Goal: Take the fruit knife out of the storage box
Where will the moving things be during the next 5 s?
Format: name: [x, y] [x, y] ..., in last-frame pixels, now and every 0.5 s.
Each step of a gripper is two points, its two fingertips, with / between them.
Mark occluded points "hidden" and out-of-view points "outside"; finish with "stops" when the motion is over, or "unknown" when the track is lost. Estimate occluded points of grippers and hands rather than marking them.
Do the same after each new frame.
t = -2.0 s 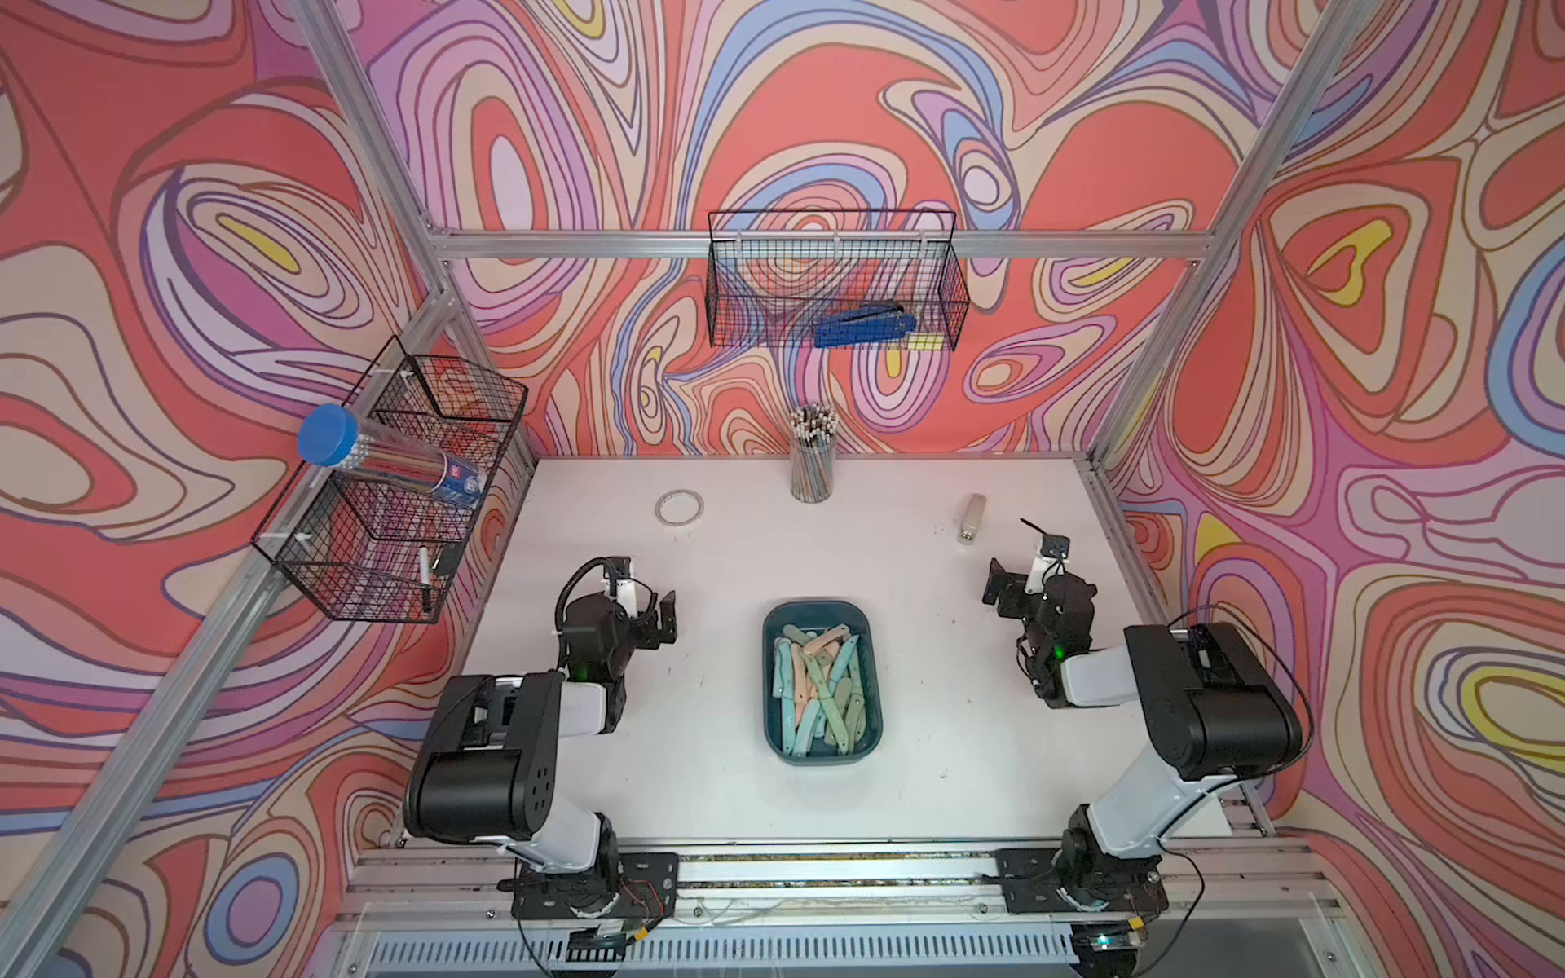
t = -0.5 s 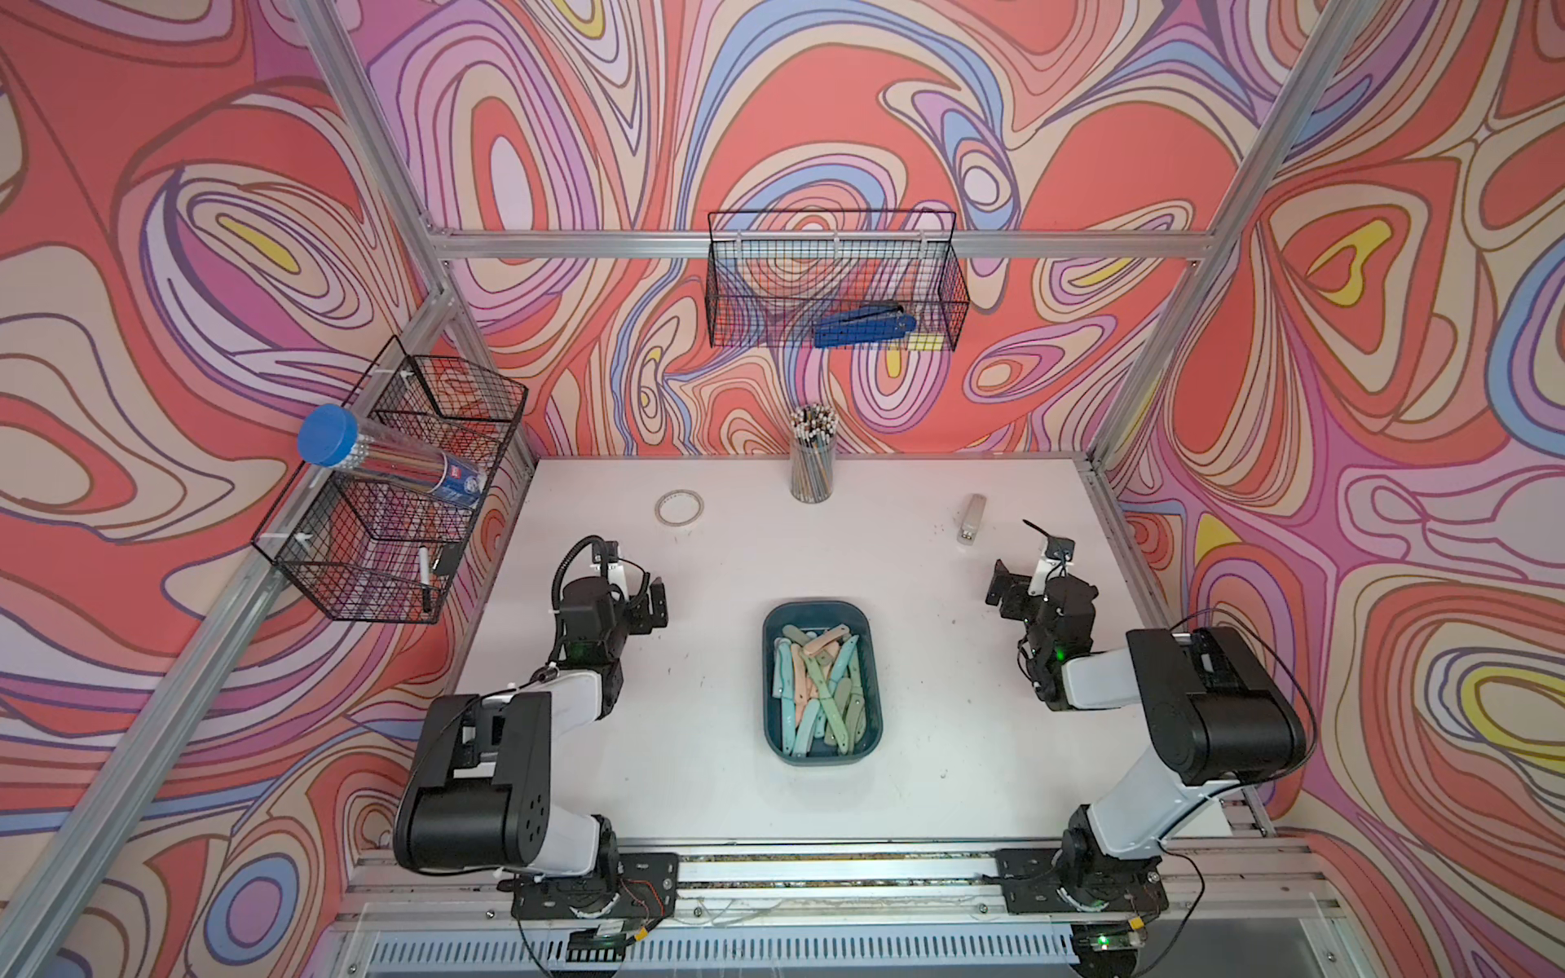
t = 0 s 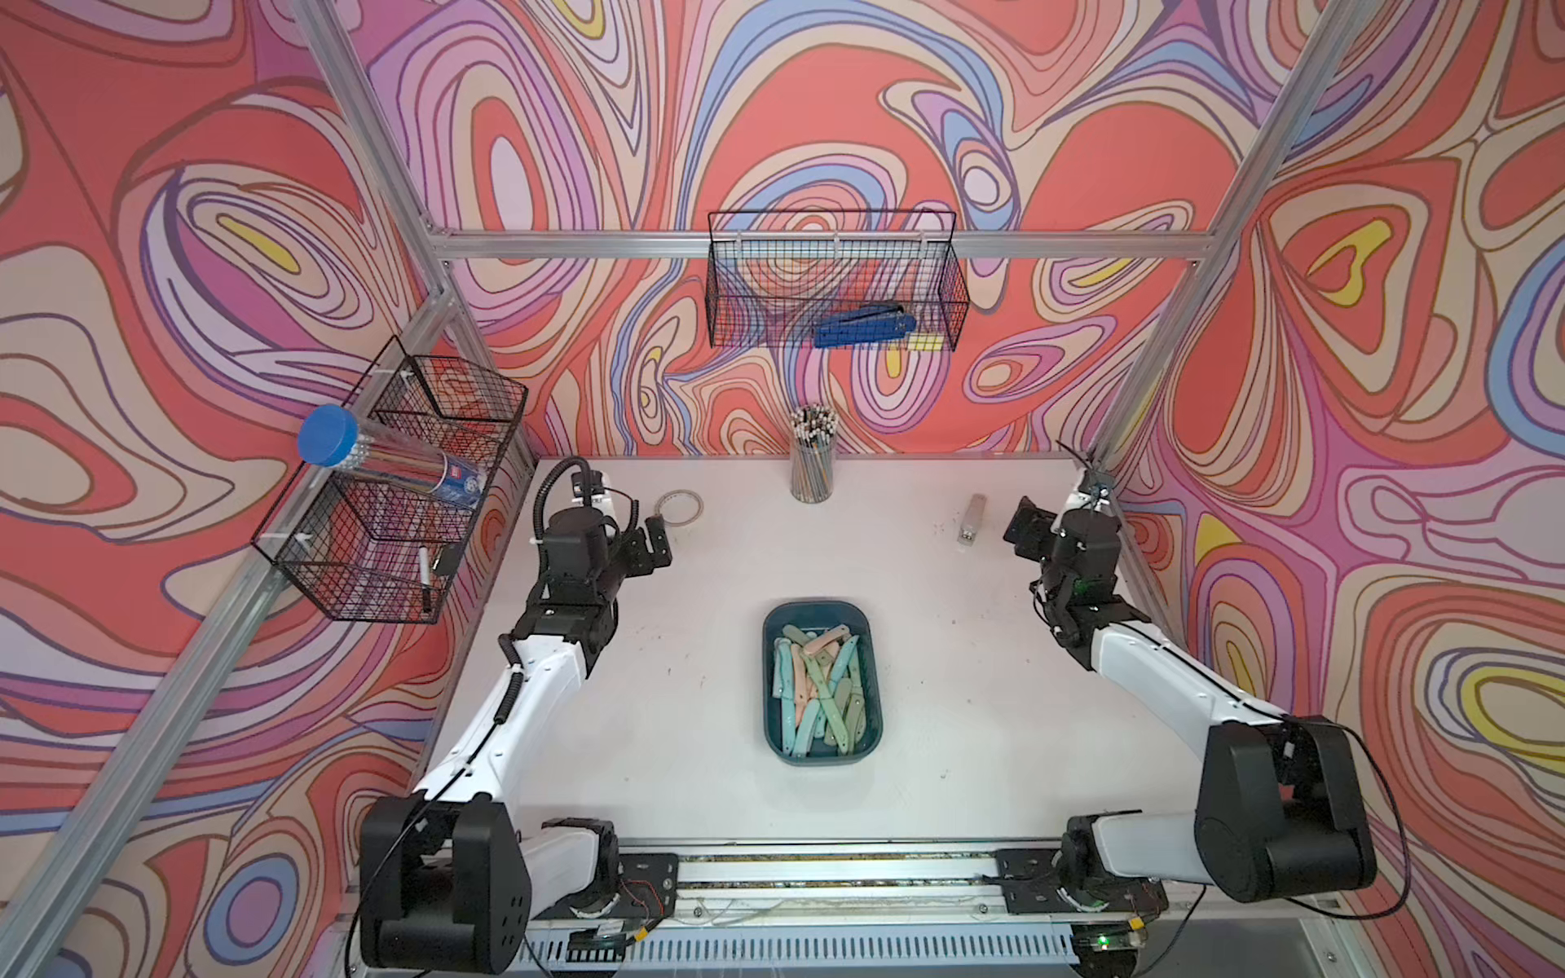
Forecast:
robot's left gripper: [599, 527]/[662, 518] [643, 545]/[709, 545] [673, 596]/[732, 597] [689, 617]/[741, 627] [696, 634]/[756, 655] [708, 629]/[767, 652] stops
robot's right gripper: [1021, 500]/[1076, 517] [863, 532]/[904, 518] [793, 639]/[845, 609] [803, 650]/[851, 631] [795, 669]/[834, 655] [798, 690]/[833, 677] [807, 696]/[832, 687] [813, 689]/[824, 685] stops

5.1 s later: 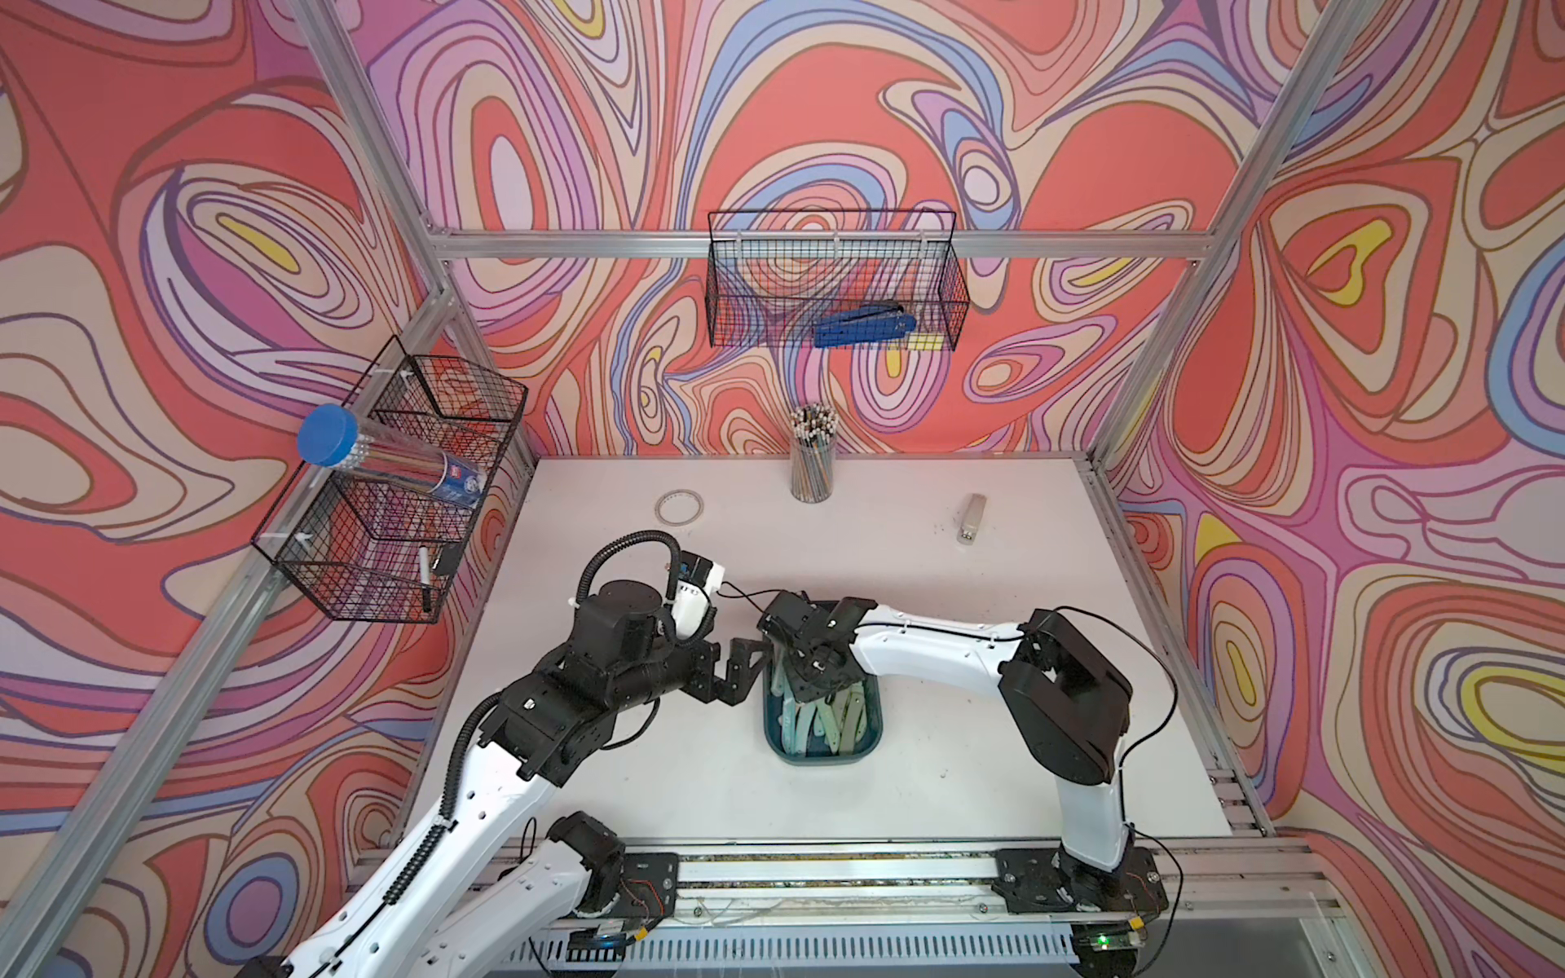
long green fruit knife: [822, 702] [824, 694] [847, 667] [895, 653] stops
robot's right gripper: [810, 682]/[820, 678] [812, 674]/[821, 670] [831, 633]/[842, 631] [894, 621]/[904, 621] [893, 645]/[903, 645] [890, 642]/[900, 642] [886, 639]/[904, 640] [887, 627]/[914, 628] [857, 607]/[888, 599] [807, 655]/[828, 641] [813, 666]/[832, 652]

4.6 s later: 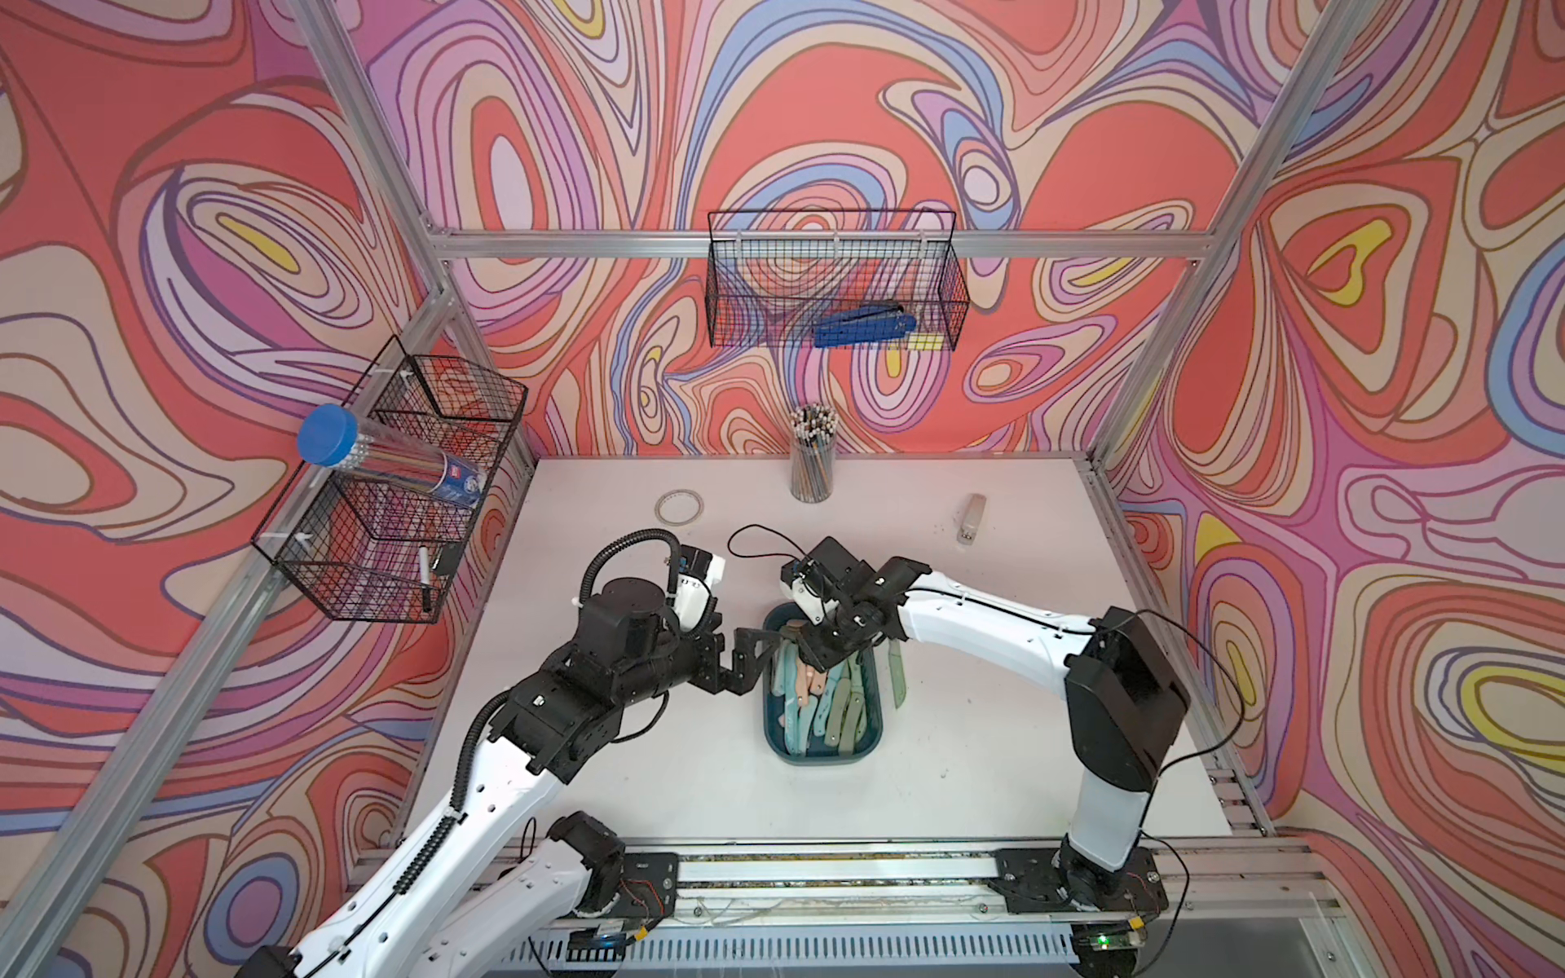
short olive fruit knife: [805, 641] [805, 641] [805, 641] [805, 641] [810, 642] [834, 639] hidden hidden hidden hidden [912, 653]
robot's right gripper: [803, 658]/[823, 644] [815, 667]/[833, 653] [813, 659]/[831, 644] [817, 660]/[827, 651] [819, 664]/[829, 655] [830, 667]/[842, 659] [905, 630]/[919, 628] [911, 663]/[924, 663] stops

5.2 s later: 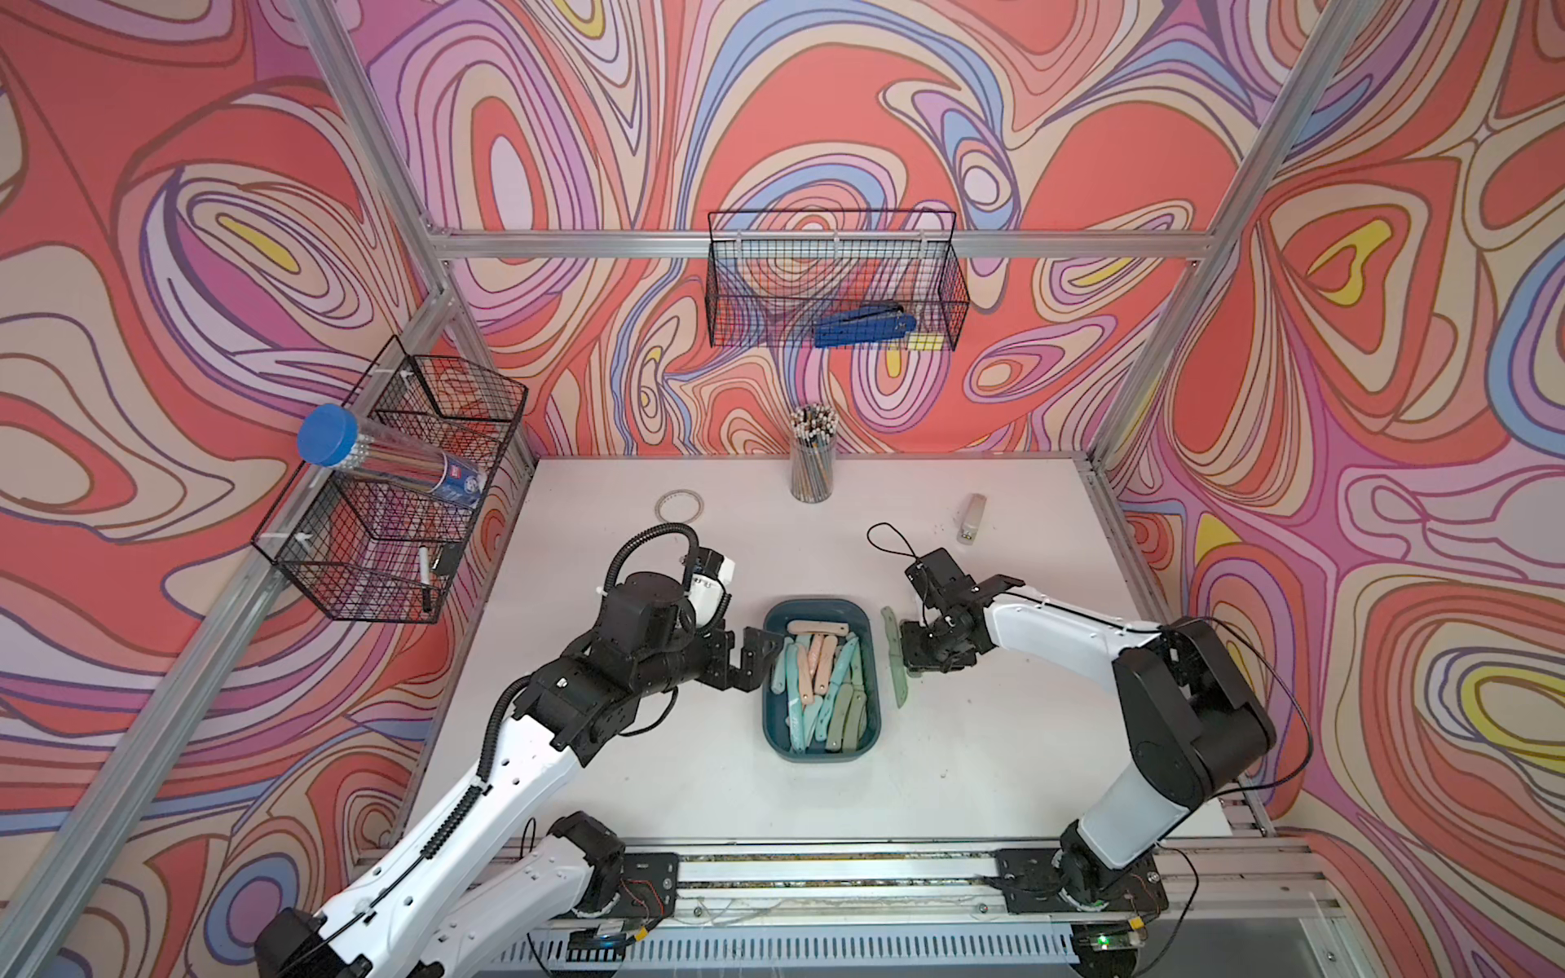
light blue fruit knife: [792, 694] [792, 694] [792, 694] [792, 694] [792, 699] [792, 699] [791, 695] [782, 672] [743, 662] stops
robot's left gripper: [726, 624]/[782, 642] [746, 640]/[802, 658] [780, 683]/[813, 689] [789, 689]/[814, 691] [786, 685]/[808, 687] [792, 684]/[806, 686] [791, 685]/[798, 686] [790, 654]/[797, 654] [717, 635]/[723, 634] [735, 651]/[742, 650] [734, 649]/[744, 647]
robot's right gripper: [905, 661]/[926, 661] [901, 642]/[928, 643] [901, 630]/[928, 630] stops

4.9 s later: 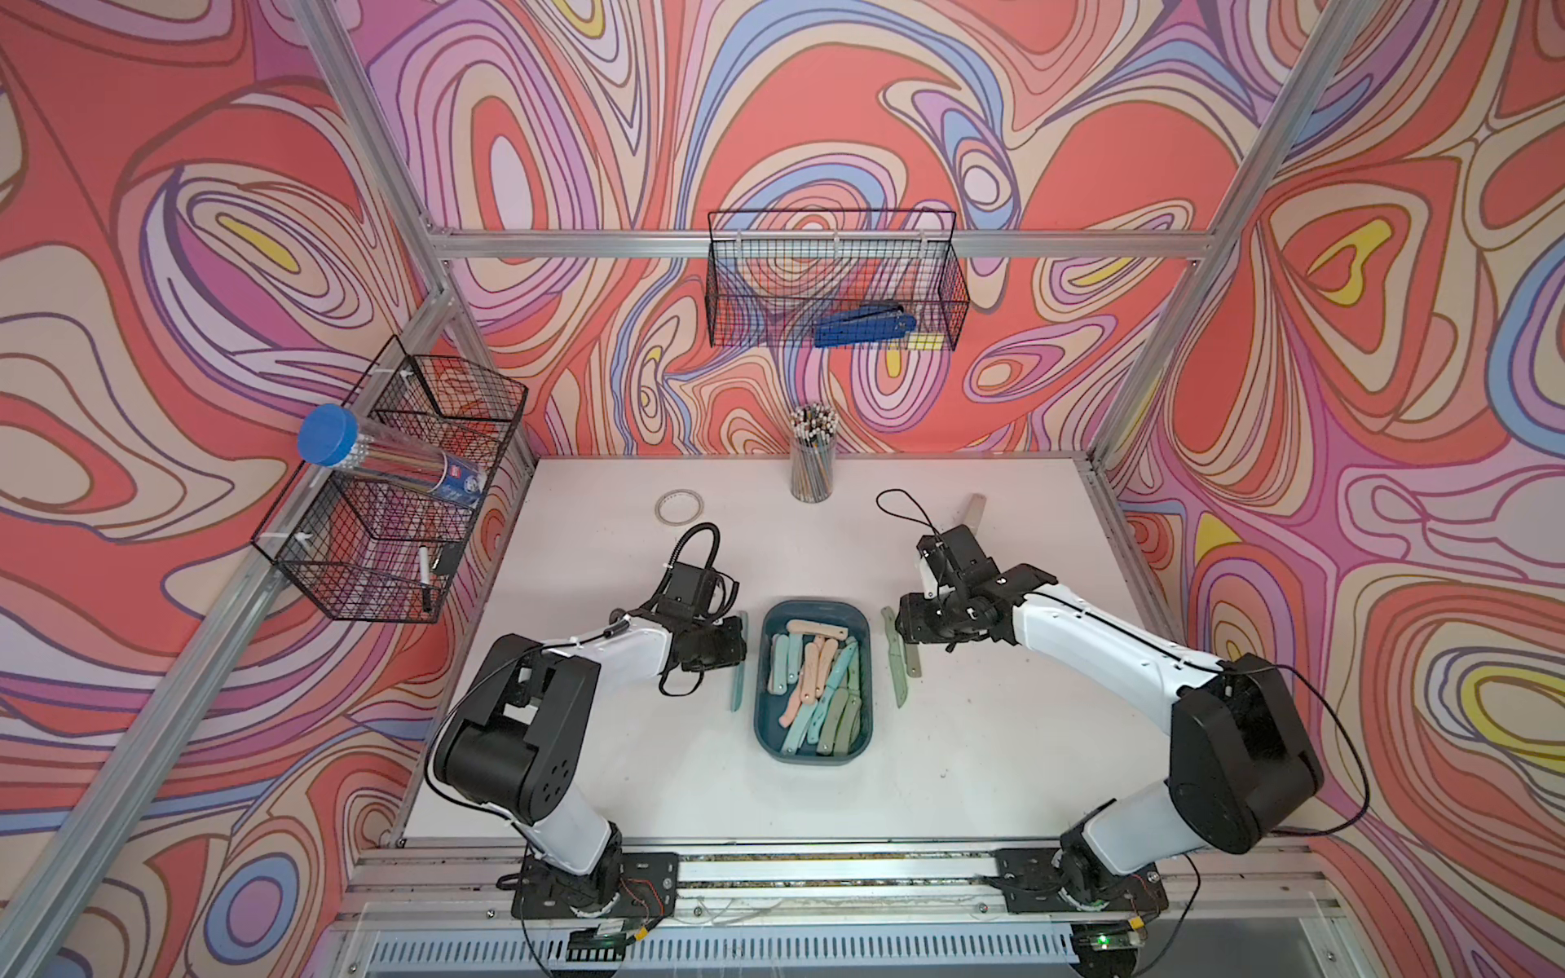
robot's left gripper: [738, 650]/[746, 649] [720, 644]/[744, 640] [698, 627]/[738, 622] [760, 641]/[808, 651] [801, 656]/[840, 667] [802, 659]/[838, 668] [798, 645]/[832, 654] [805, 674]/[829, 680] [811, 674]/[829, 679] [812, 673]/[826, 676] [803, 649]/[821, 653]
robot's right gripper: [897, 626]/[925, 626] [897, 627]/[925, 627] [891, 624]/[940, 624] [894, 616]/[951, 616] [911, 606]/[969, 614] [908, 603]/[965, 609] [870, 604]/[931, 601] [888, 596]/[949, 599] stops

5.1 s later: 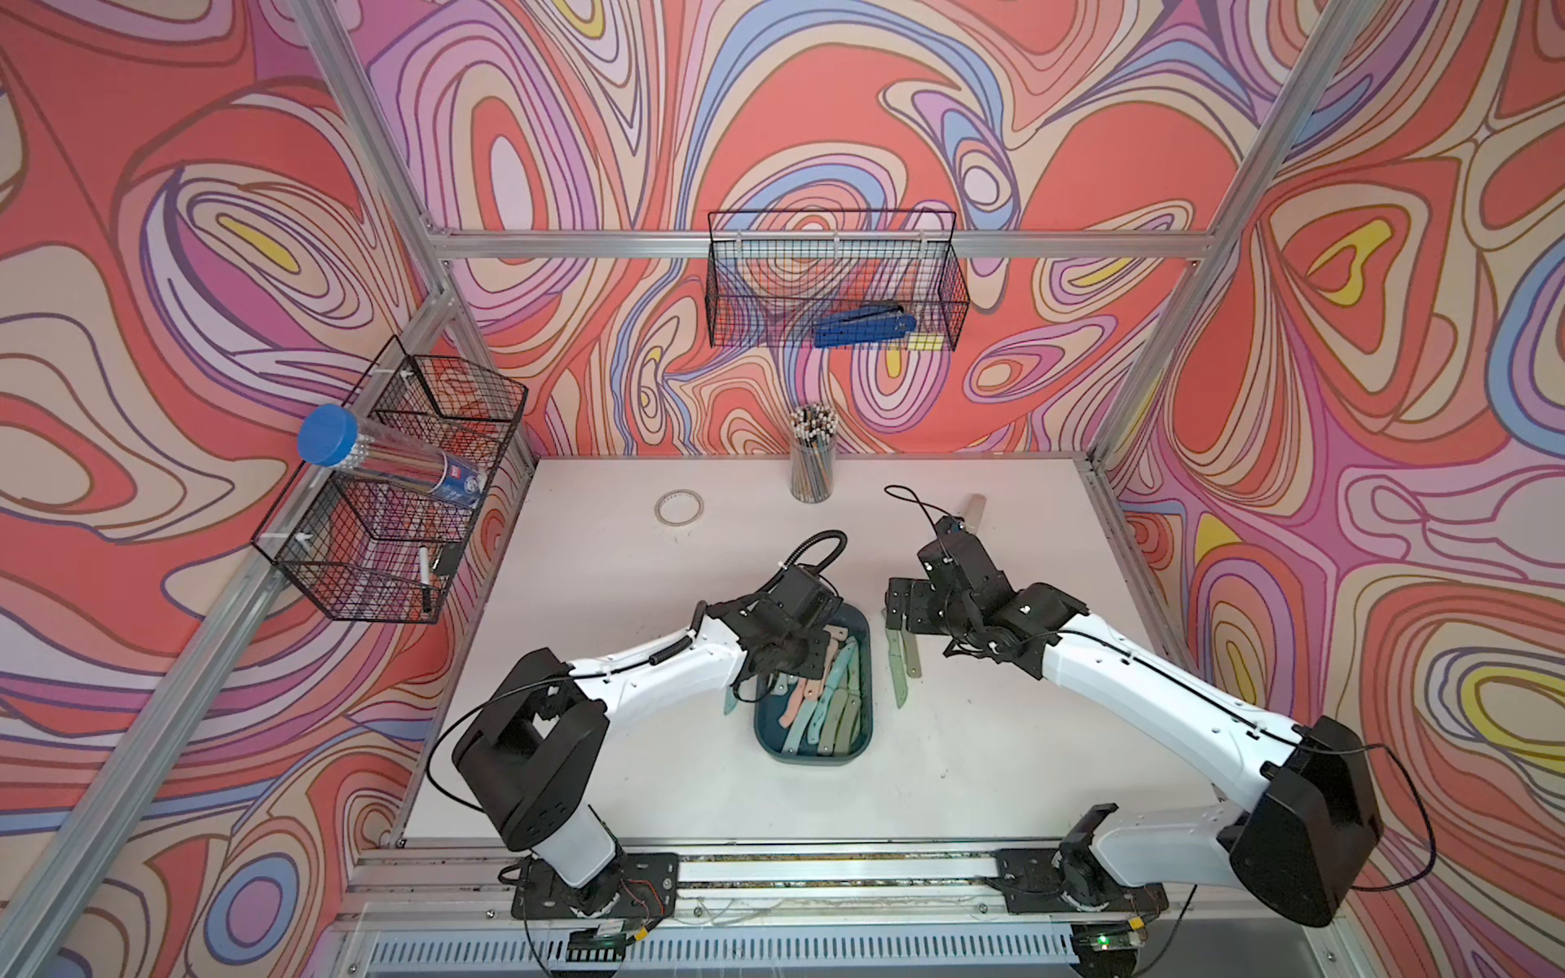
pink fruit knife: [807, 667] hidden hidden hidden [797, 655] hidden [716, 660] stops
robot's left gripper: [799, 649]/[823, 655] [798, 665]/[830, 673] [804, 667]/[823, 672] [807, 667]/[820, 670] [803, 650]/[817, 653] [748, 617]/[763, 618] [705, 651]/[719, 651] [716, 659]/[729, 659] [712, 658]/[735, 657] [700, 623]/[735, 620] [679, 612]/[731, 610]
robot's right gripper: [888, 597]/[949, 600] [892, 596]/[953, 600] [892, 597]/[953, 601] [892, 599]/[954, 603] [892, 599]/[954, 603] [892, 599]/[953, 603] [889, 602]/[950, 606] [887, 603]/[947, 607] [886, 604]/[946, 607] [871, 608]/[930, 607] [805, 644]/[852, 637]

